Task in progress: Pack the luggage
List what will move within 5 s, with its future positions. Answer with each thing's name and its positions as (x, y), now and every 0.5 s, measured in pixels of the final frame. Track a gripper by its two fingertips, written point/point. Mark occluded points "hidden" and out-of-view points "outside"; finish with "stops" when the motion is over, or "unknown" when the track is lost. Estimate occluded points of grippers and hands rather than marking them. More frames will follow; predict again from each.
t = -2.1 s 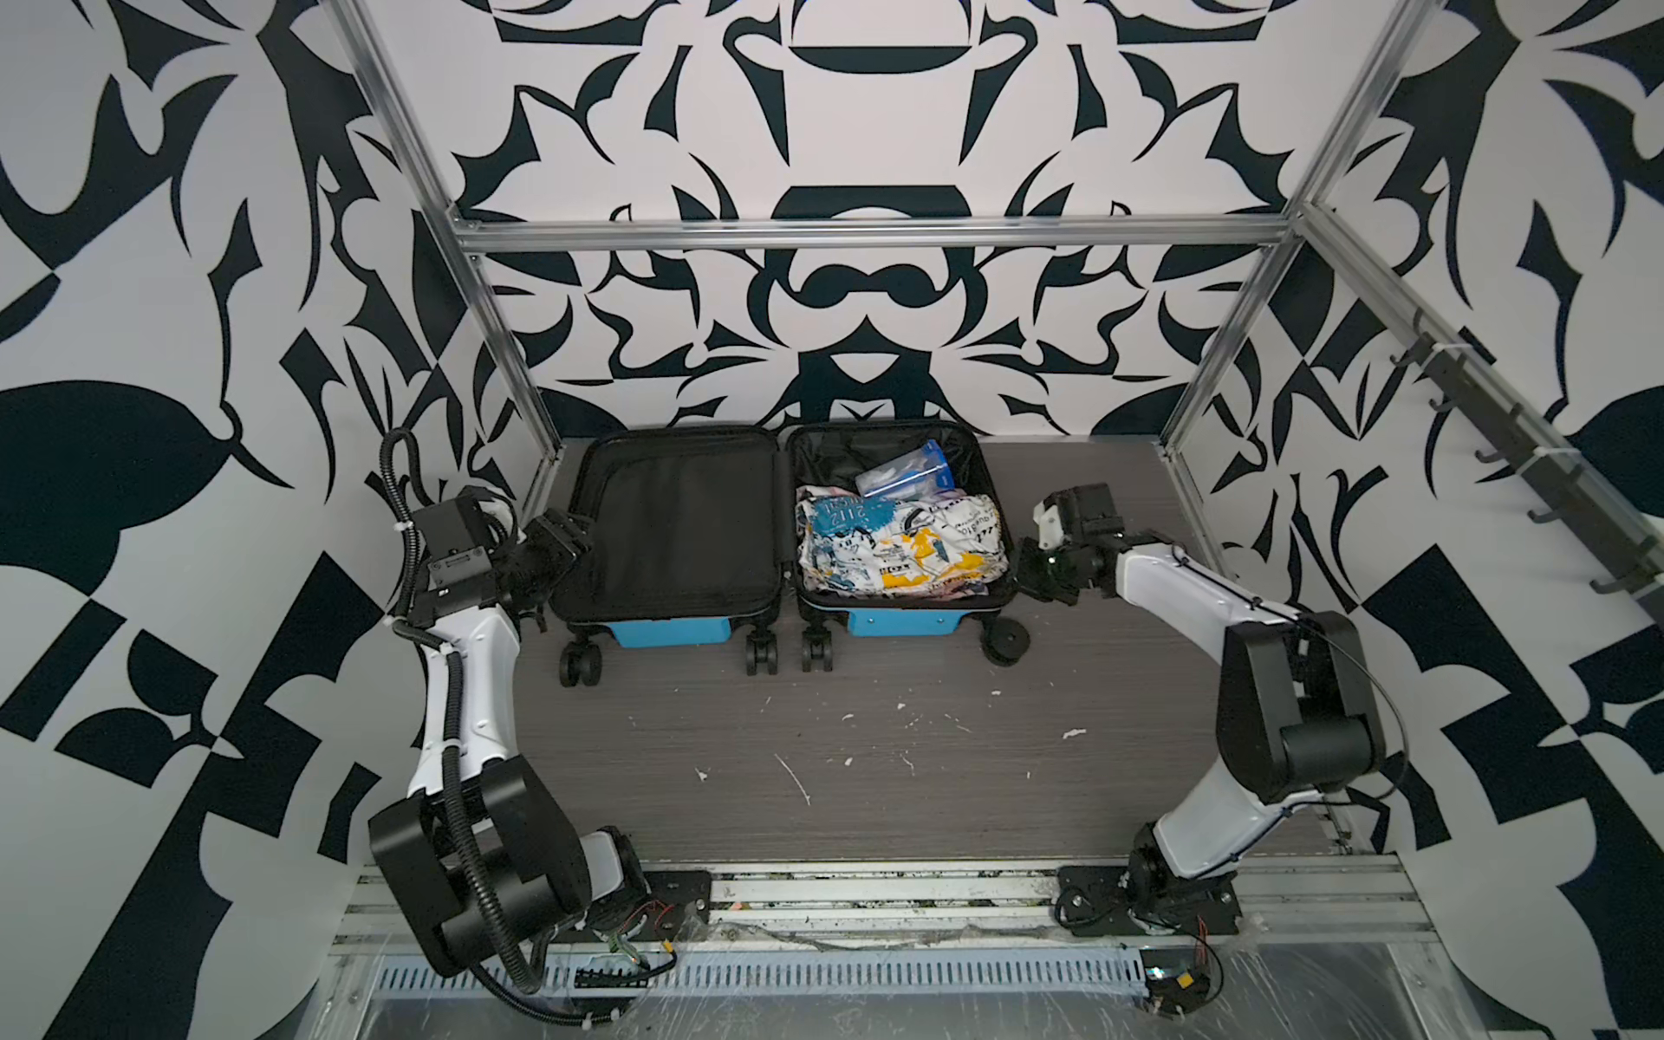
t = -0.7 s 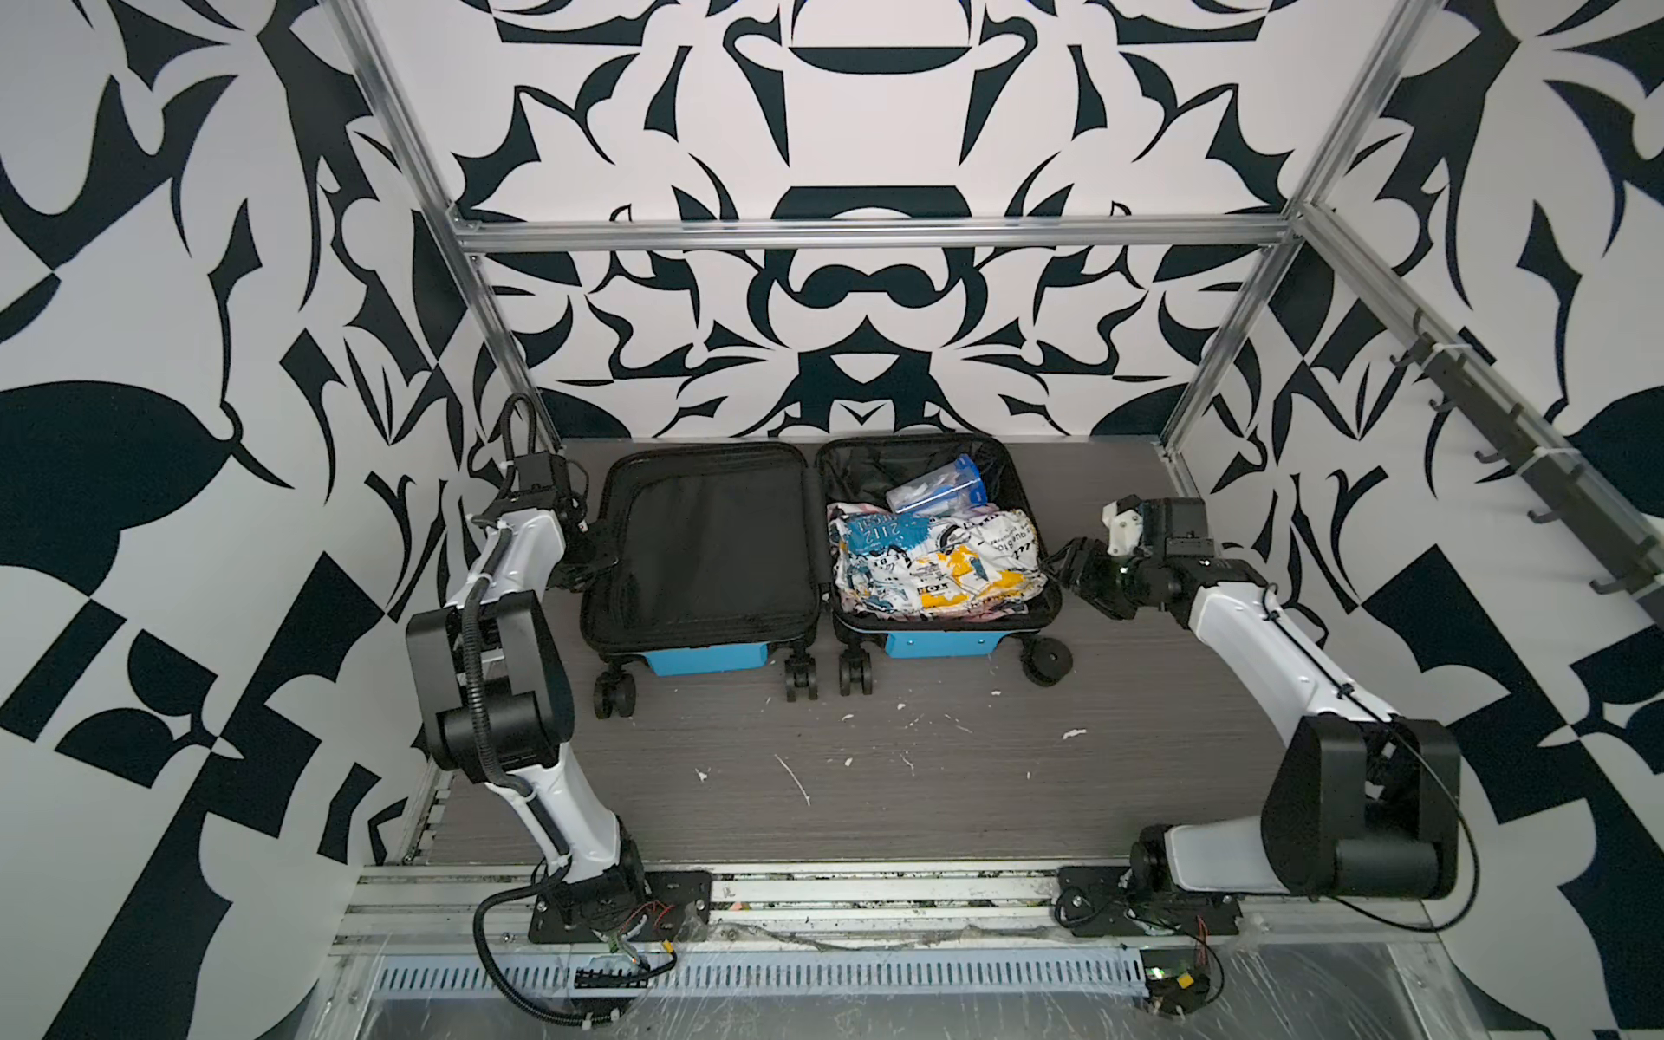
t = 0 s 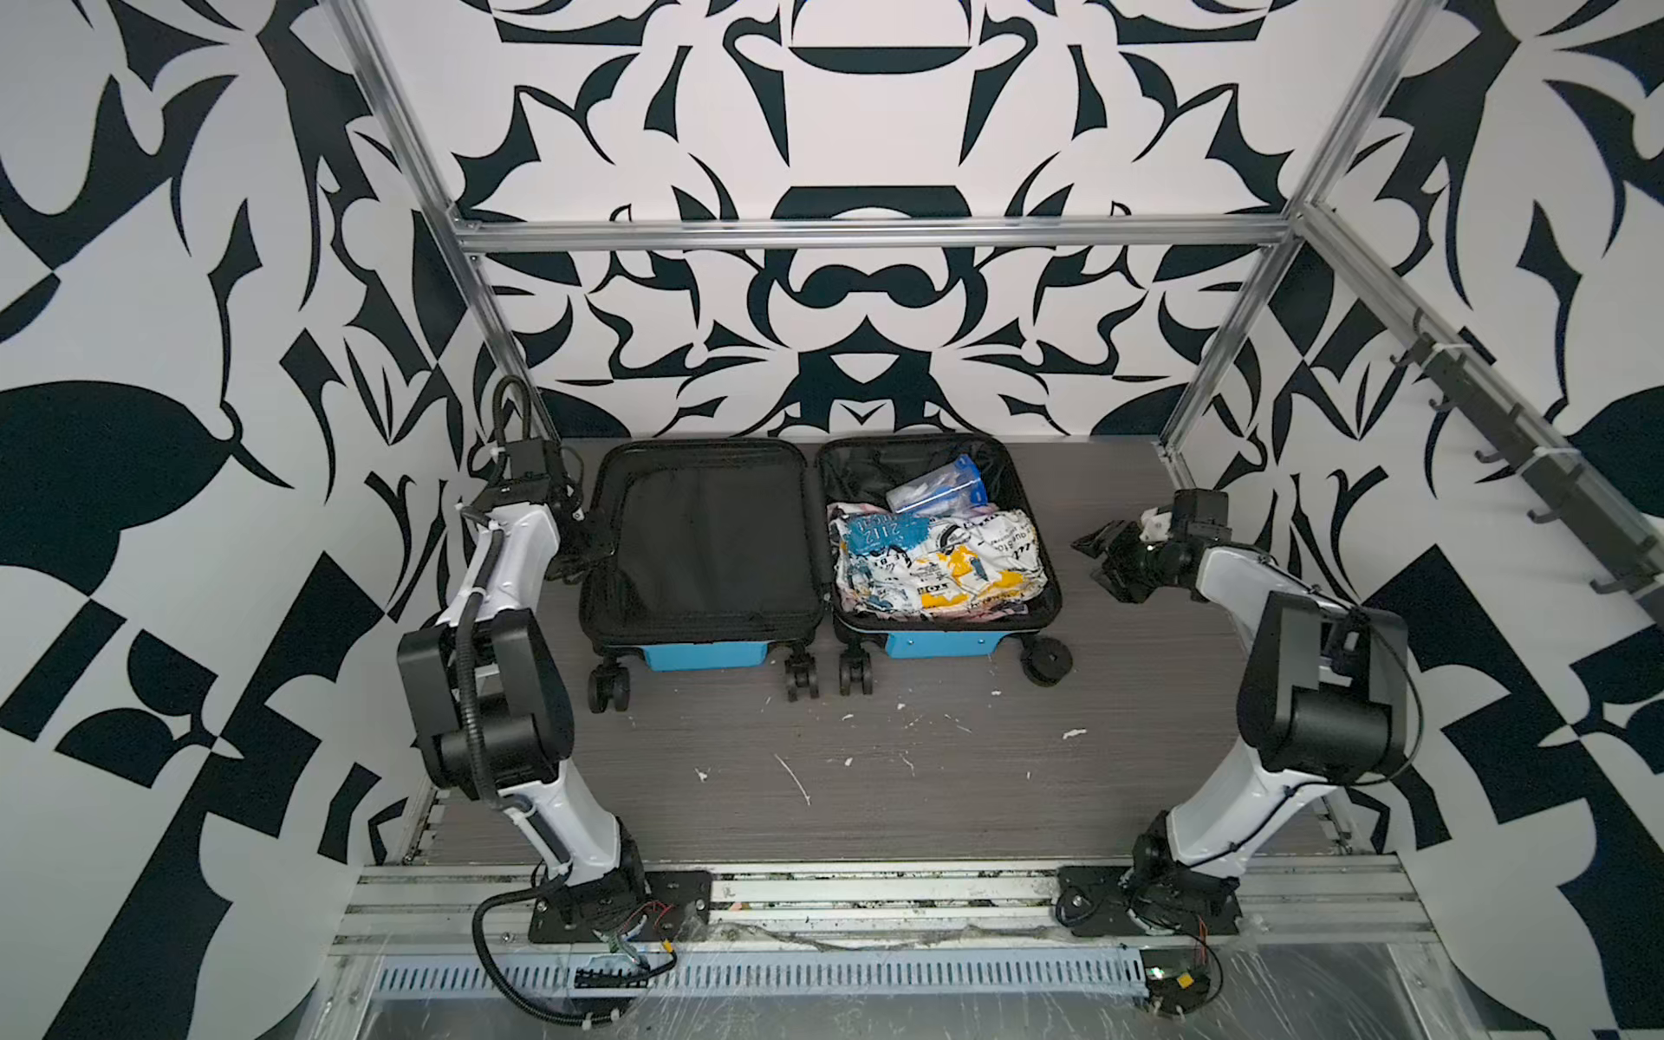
blue hard-shell suitcase: (822, 556) (814, 541) (815, 531) (816, 522) (807, 527) (818, 546) (819, 546) (831, 544) (857, 540) (874, 538) (879, 538)
left gripper: (601, 551)/(590, 564) (611, 491)/(601, 507) (735, 445)/(723, 460) (859, 399)/(846, 412) (976, 465)/(961, 478) (873, 482)/(869, 506) (687, 495)/(692, 522) (681, 562)/(683, 577) (732, 579)/(732, 593) (751, 611)/(751, 626) (805, 662)/(810, 681)
right gripper: (1074, 543)/(1089, 572) (1043, 546)/(1053, 567) (998, 551)/(1008, 572) (953, 555)/(963, 576) (940, 581)/(950, 601) (948, 582)/(960, 601) (946, 573)/(955, 591) (947, 573)/(952, 594) (976, 553)/(981, 576) (1006, 544)/(1011, 569) (1015, 545)/(1022, 569)

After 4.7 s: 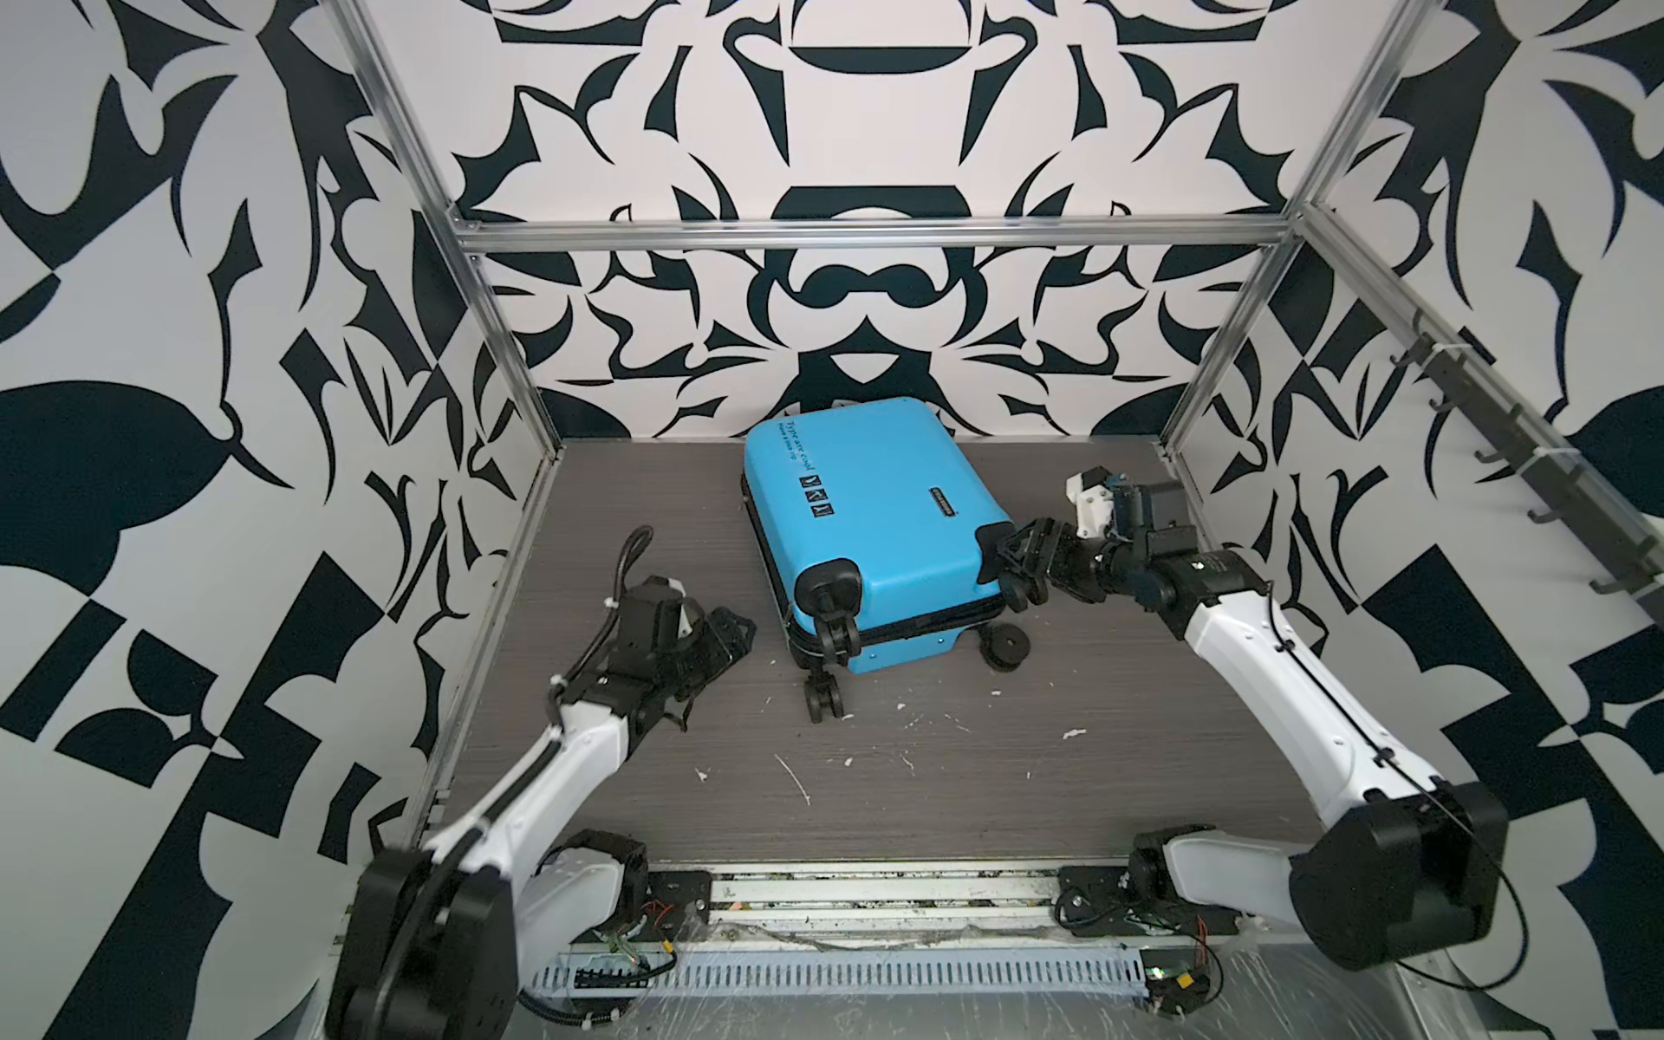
blue hard-shell suitcase: (879, 538) (879, 538) (882, 535) (883, 533) (876, 536) (876, 536) (876, 536) (876, 536) (883, 532) (907, 519) (922, 512)
left gripper: (751, 624)/(751, 640) (832, 681)/(840, 702) (845, 673)/(855, 694) (855, 666)/(868, 687) (827, 664)/(838, 687) (762, 661)/(770, 682) (734, 630)/(738, 647) (727, 596)/(725, 609) (768, 587)/(765, 600) (804, 563)/(801, 576) (810, 539)/(809, 554)
right gripper: (1017, 543)/(1022, 569) (1014, 546)/(1022, 569) (1015, 549)/(1023, 572) (1016, 551)/(1024, 575) (1004, 551)/(1011, 578) (980, 551)/(985, 586) (893, 599)/(907, 633) (810, 644)/(833, 675) (816, 633)/(837, 661) (836, 617)/(855, 643) (851, 608)/(869, 634)

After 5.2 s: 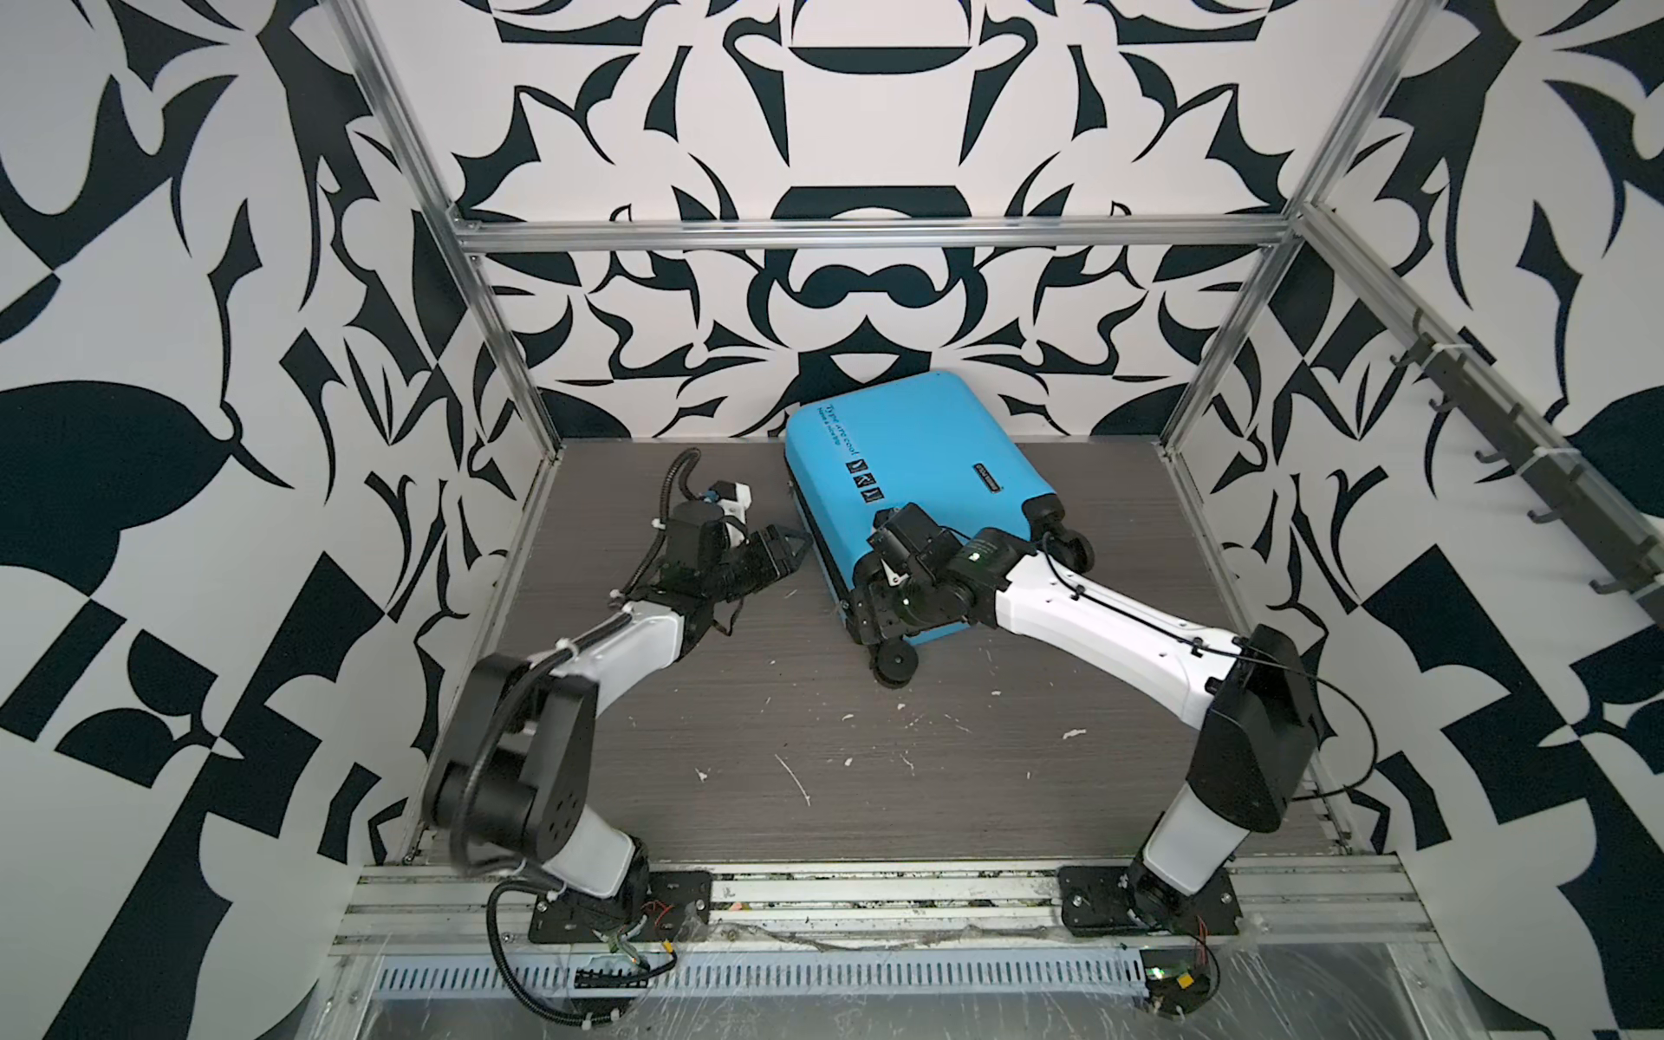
left gripper: (806, 533)/(806, 549) (791, 507)/(786, 531) (782, 512)/(778, 530) (822, 615)/(819, 626) (829, 634)/(826, 645) (836, 622)/(833, 632) (848, 608)/(845, 618) (848, 608)/(845, 616) (855, 617)/(853, 625) stops

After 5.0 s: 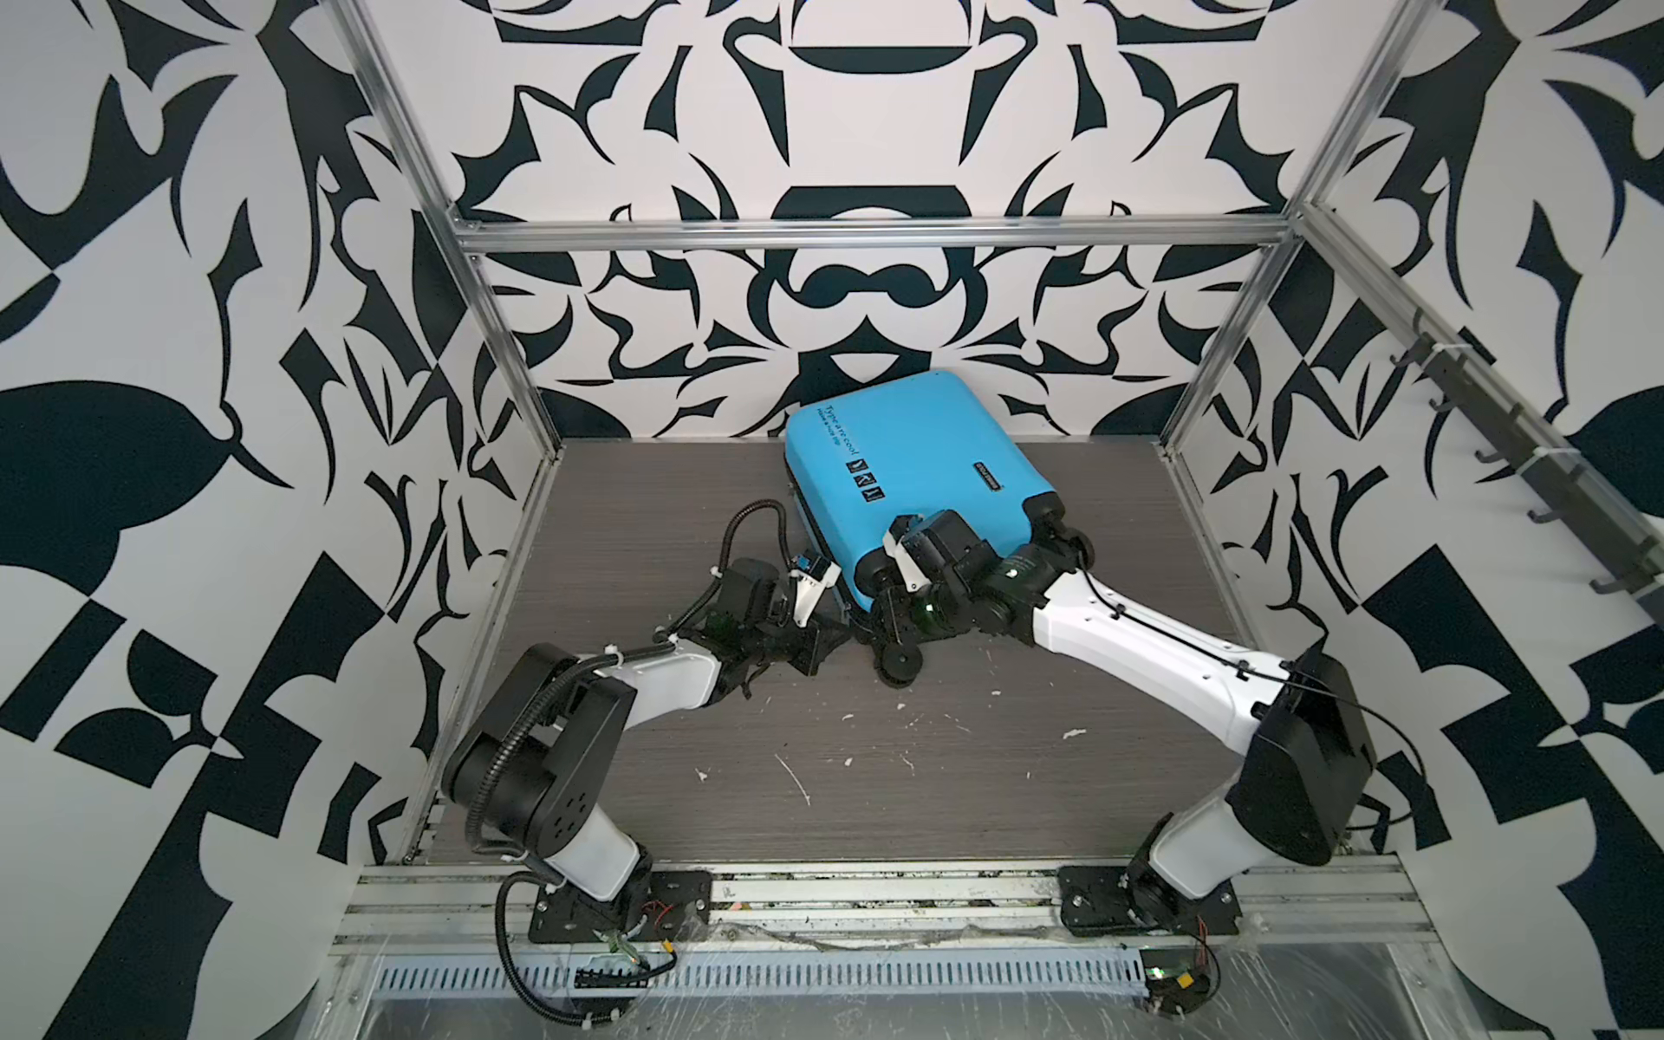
left gripper: (855, 621)/(853, 629) (855, 621)/(855, 629) (858, 629)/(860, 637) (875, 644)/(882, 654) (879, 664)/(891, 677) (848, 646)/(864, 656) (840, 634)/(854, 644) (810, 608)/(810, 619) (831, 609)/(828, 619) (849, 613)/(847, 621) (858, 616)/(855, 624)

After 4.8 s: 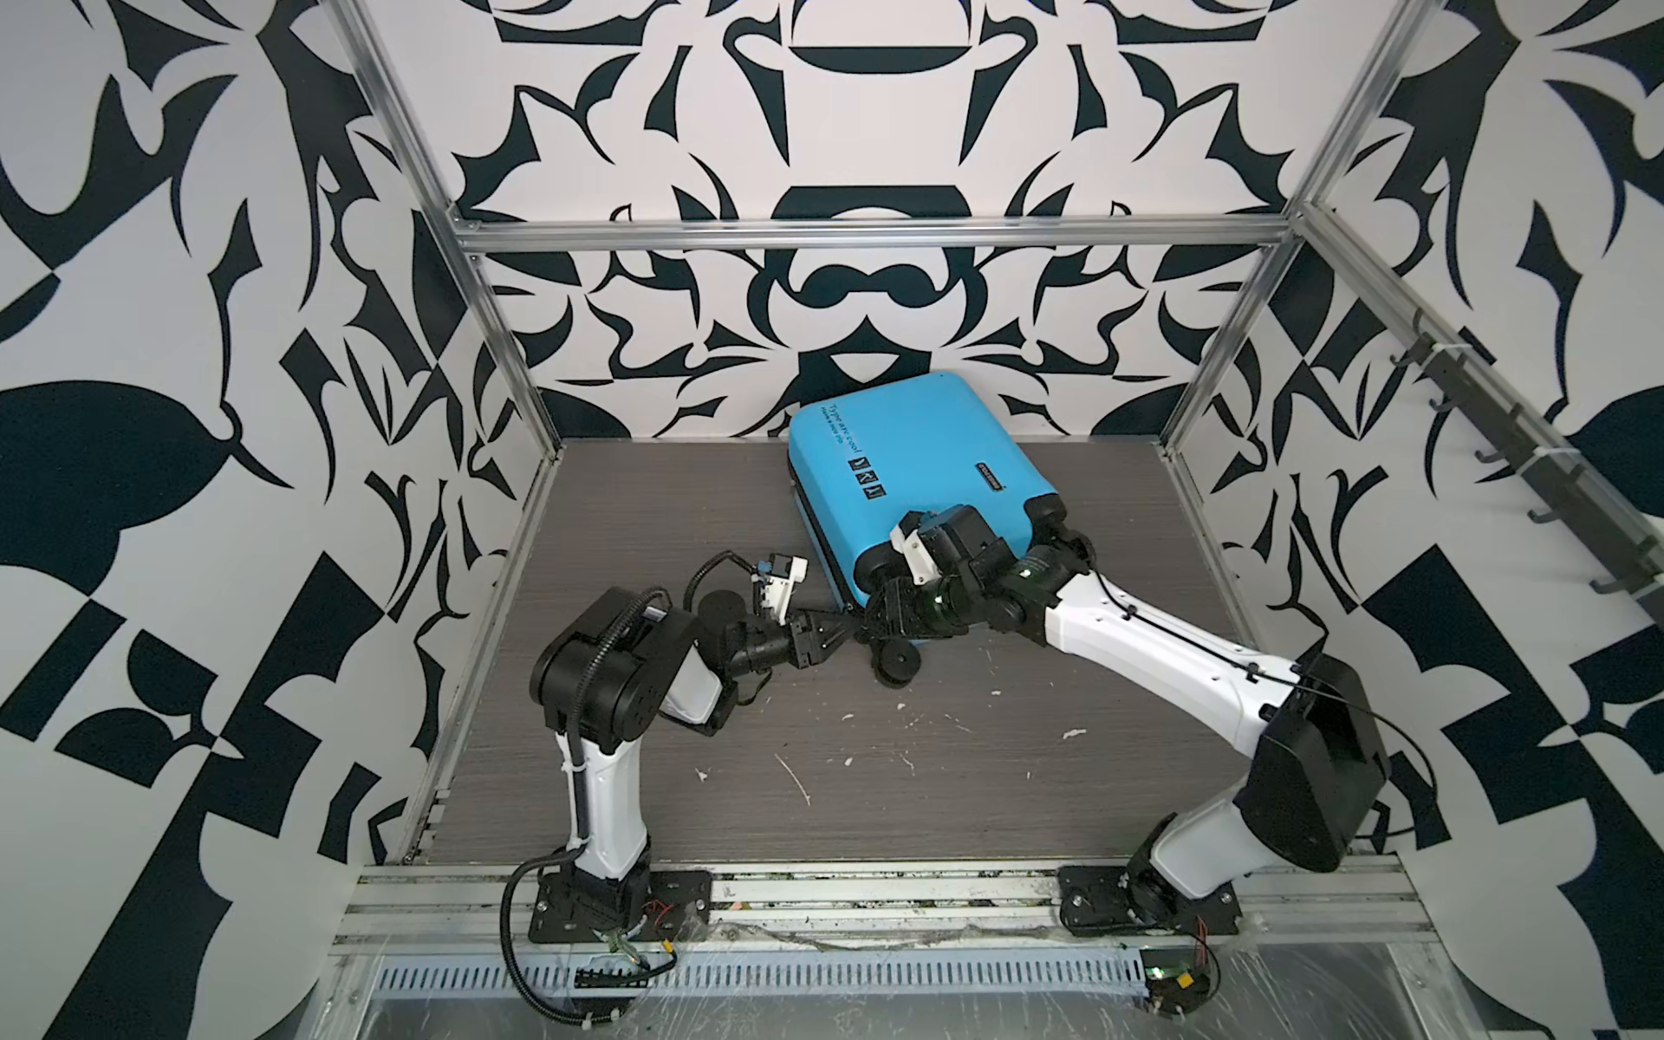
left gripper: (858, 616)/(855, 624) (857, 615)/(855, 623) (856, 614)/(855, 622) (858, 616)/(856, 624) (861, 616)/(861, 624) (863, 620)/(863, 628) (863, 623)/(865, 631) (865, 627)/(867, 635) (868, 631)/(872, 639) (918, 673)/(934, 681) (912, 689)/(932, 693)

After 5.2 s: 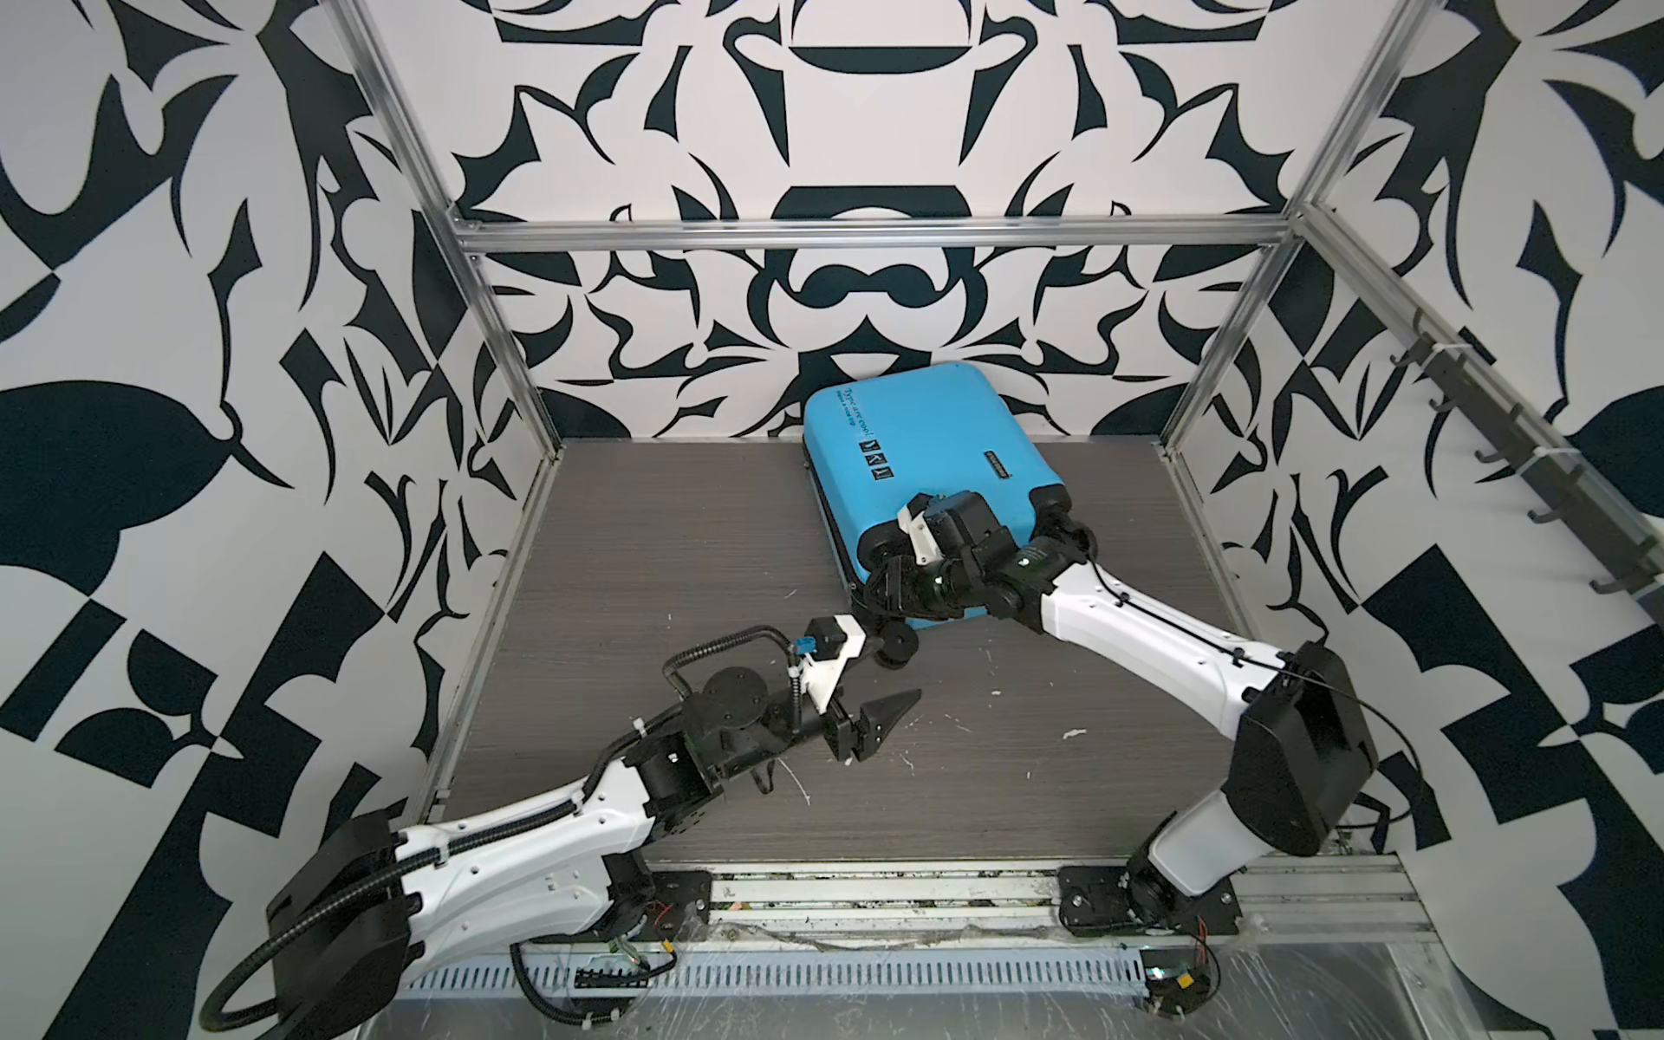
left gripper: (902, 692)/(923, 694) (871, 666)/(892, 666) (866, 650)/(884, 653) (847, 626)/(856, 632) (855, 611)/(858, 619) (868, 598)/(871, 606) (876, 595)/(879, 603) (878, 604)/(885, 616) (877, 595)/(885, 610) stops

